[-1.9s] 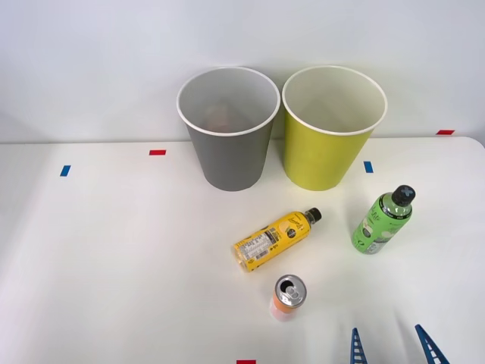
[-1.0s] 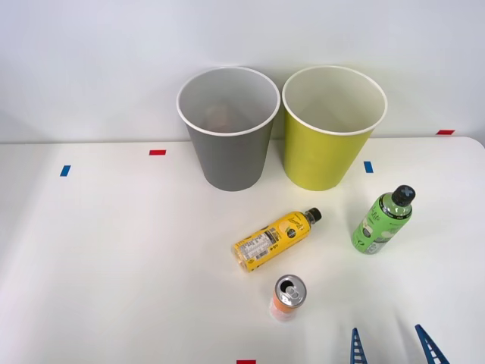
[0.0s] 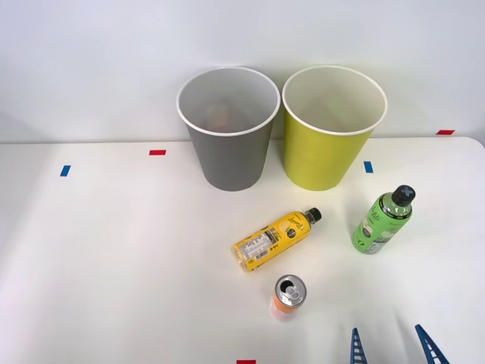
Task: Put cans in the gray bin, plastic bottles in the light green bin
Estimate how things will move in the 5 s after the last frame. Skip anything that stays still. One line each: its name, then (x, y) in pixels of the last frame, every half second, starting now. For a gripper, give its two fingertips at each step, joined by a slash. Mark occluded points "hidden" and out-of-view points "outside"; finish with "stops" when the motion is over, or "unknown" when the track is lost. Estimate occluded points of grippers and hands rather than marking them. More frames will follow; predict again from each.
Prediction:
green plastic bottle: (383, 221) (383, 221) (383, 221) (383, 221) (383, 221) (383, 221) (383, 221) (383, 221) (384, 221) (388, 223) (380, 204)
robot's right gripper: (358, 332)/(416, 329) (358, 332)/(416, 329) (358, 332)/(416, 329) (355, 334)/(413, 331) (368, 305)/(430, 307) (362, 256)/(418, 260) (362, 222)/(414, 227) (361, 205)/(412, 208) (367, 201)/(401, 203) (384, 203)/(394, 203) (374, 182)/(386, 182)

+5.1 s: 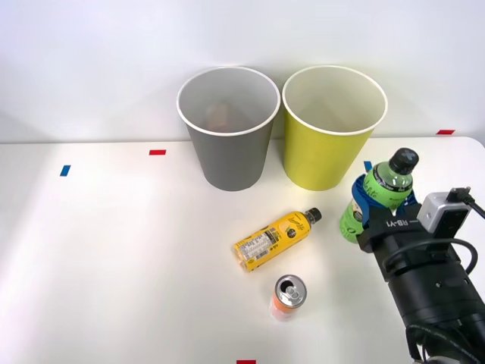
green plastic bottle: (377, 198) (363, 126) (351, 76) (343, 44) (340, 35) (320, 110) (323, 141) (337, 139) (339, 136) (339, 140) (334, 145)
robot's right gripper: (369, 174)/(380, 173) (352, 103)/(363, 102) (346, 38)/(358, 38) (331, 17)/(342, 18) (331, 15)/(344, 15) (307, 18)/(360, 17) (323, 53)/(377, 50) (354, 132)/(411, 127) (377, 214)/(433, 214) (382, 255)/(439, 259) (379, 269)/(435, 278)

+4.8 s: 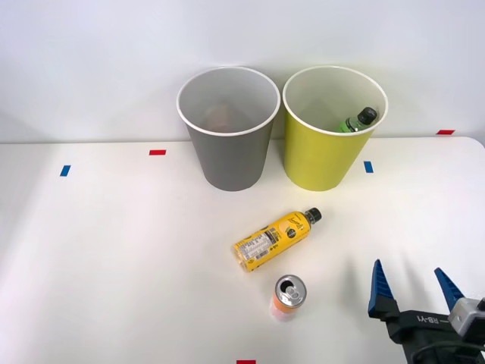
green plastic bottle: (339, 143) (326, 147) (321, 149) (327, 149) stops
robot's right gripper: (381, 264)/(436, 272) (376, 274)/(431, 282) (370, 261)/(424, 269) (360, 282)/(419, 282) (353, 315)/(415, 313) (355, 331)/(416, 332) stops

